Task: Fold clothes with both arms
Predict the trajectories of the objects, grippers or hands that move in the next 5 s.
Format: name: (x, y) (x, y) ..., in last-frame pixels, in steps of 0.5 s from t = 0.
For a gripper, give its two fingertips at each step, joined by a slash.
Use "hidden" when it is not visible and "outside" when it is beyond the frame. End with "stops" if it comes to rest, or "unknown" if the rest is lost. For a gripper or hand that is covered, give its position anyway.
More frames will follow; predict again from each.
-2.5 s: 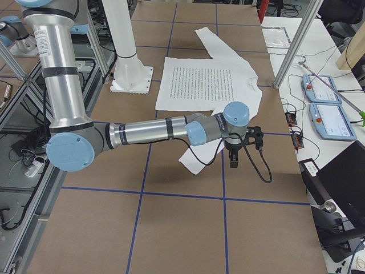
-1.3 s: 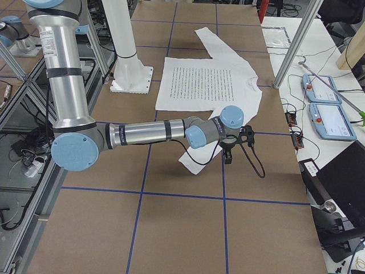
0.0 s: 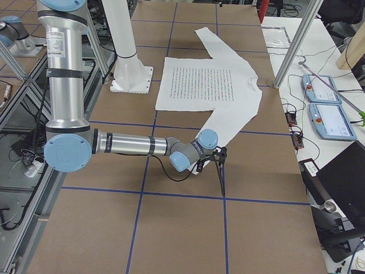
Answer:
white long-sleeve printed shirt: (216, 91) (216, 91) (216, 91) (216, 91) (216, 90) (216, 89) (216, 87) (217, 83) (215, 82) (214, 80) (213, 79)
robot's right gripper: (202, 154)/(199, 168) (198, 161)/(194, 173) (195, 165)/(192, 175) (195, 166)/(193, 175) (195, 170)/(194, 173) (197, 161)/(197, 161) (220, 117)/(220, 117) (243, 69)/(243, 69) (236, 46)/(236, 46) (231, 42)/(231, 43) (229, 43)/(229, 44)

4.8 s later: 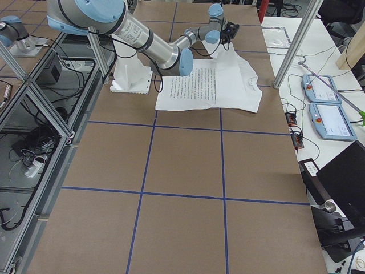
robot's left gripper: (225, 5)/(221, 8) (224, 7)/(220, 10) (219, 15)/(218, 18) (211, 24)/(211, 27) (210, 25)/(209, 28) (208, 27)/(208, 30) (207, 27)/(206, 30) (206, 29)/(206, 29) (209, 29)/(209, 29) (221, 33)/(221, 33) (223, 55)/(223, 55)
robot's right gripper: (229, 42)/(229, 43) (231, 41)/(228, 46) (235, 38)/(228, 50) (240, 47)/(233, 59) (238, 49)/(231, 61) (238, 49)/(231, 61) (238, 49)/(231, 61) (238, 49)/(231, 61) (237, 53)/(230, 65) (239, 72)/(233, 86) (239, 85)/(233, 99)

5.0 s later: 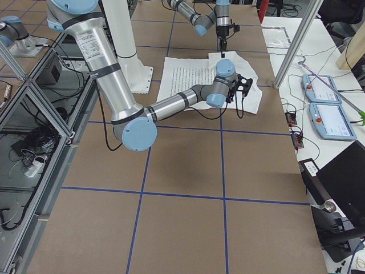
robot's left gripper: (223, 57)/(223, 57) (220, 79)/(220, 79) (214, 90)/(214, 90) (213, 91)/(213, 92) (206, 77)/(207, 78) (205, 57)/(205, 59) (211, 50)/(211, 52) stops
robot's right gripper: (239, 86)/(232, 100) (237, 94)/(231, 108) (237, 97)/(231, 111) (235, 101)/(230, 115) (220, 99)/(214, 112) (190, 86)/(182, 97) (168, 91)/(160, 100) (163, 99)/(155, 107) (162, 101)/(154, 108) (162, 103)/(154, 110) (160, 106)/(157, 108)

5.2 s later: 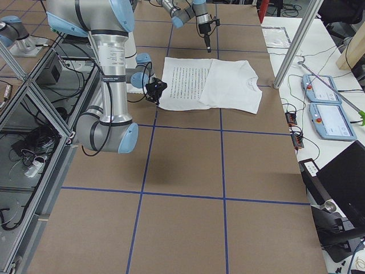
white long-sleeve printed shirt: (210, 84) (210, 84) (210, 83) (210, 83) (210, 83) (208, 82) (205, 81) (207, 80) (213, 80) (219, 80) (223, 81)
robot's left gripper: (210, 51)/(210, 53) (203, 51)/(205, 53) (178, 53)/(180, 56) (168, 56)/(169, 60) (166, 58)/(167, 60) (166, 59)/(166, 59) (159, 50)/(159, 50) (161, 43)/(161, 43) (191, 43)/(191, 43) (216, 44)/(216, 44) (230, 51)/(230, 52)
robot's right gripper: (159, 105)/(158, 106) (157, 102)/(157, 102) (157, 101)/(157, 101) (158, 101)/(157, 101) (158, 99)/(157, 100) (158, 98)/(158, 98) (155, 93)/(155, 93) (161, 85)/(161, 85) (194, 84)/(194, 85) (223, 94)/(223, 94) (239, 100)/(239, 101)

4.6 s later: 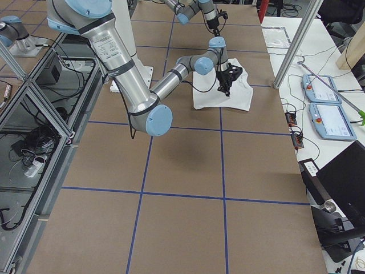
white long-sleeve printed shirt: (220, 81) (223, 81) (225, 82) (227, 83) (227, 83) (227, 83) (227, 83) (227, 83) (227, 83) (226, 83) (213, 86)
robot's left gripper: (220, 45)/(220, 45) (231, 52)/(231, 52) (234, 52)/(234, 52) (234, 51)/(235, 52) (236, 48)/(237, 50) (236, 48)/(237, 50) (236, 47)/(237, 50) (236, 47)/(237, 50) (236, 47)/(238, 50) (236, 47)/(238, 49) (234, 45)/(236, 47)
robot's right gripper: (228, 96)/(227, 96) (241, 100)/(241, 101) (244, 103)/(244, 103) (245, 103)/(245, 104) (250, 98)/(244, 105) (232, 96)/(224, 105) (216, 95)/(207, 104) (210, 99)/(201, 107) (208, 103)/(203, 107) (204, 102)/(204, 102) (182, 94)/(182, 94)

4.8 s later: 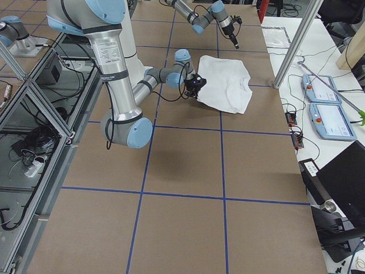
white long-sleeve printed shirt: (224, 83) (203, 89) (182, 95) (179, 96) (177, 96) (179, 94) (182, 92) (187, 90) (197, 87) (207, 84) (209, 83)
robot's left gripper: (236, 46)/(238, 49) (228, 45)/(229, 46) (200, 53)/(202, 54) (181, 60)/(184, 62) (180, 65)/(183, 68) (181, 67)/(183, 70) (189, 66)/(189, 66) (206, 59)/(206, 59) (234, 61)/(234, 61) (243, 62)/(243, 62) (235, 47)/(237, 48)
robot's right gripper: (197, 98)/(196, 98) (165, 94)/(164, 94) (143, 92)/(142, 92) (138, 91)/(137, 91) (145, 86)/(138, 91) (150, 83)/(140, 91) (151, 82)/(141, 90) (153, 82)/(143, 90) (167, 79)/(158, 87) (183, 76)/(174, 85) (186, 78)/(181, 87)

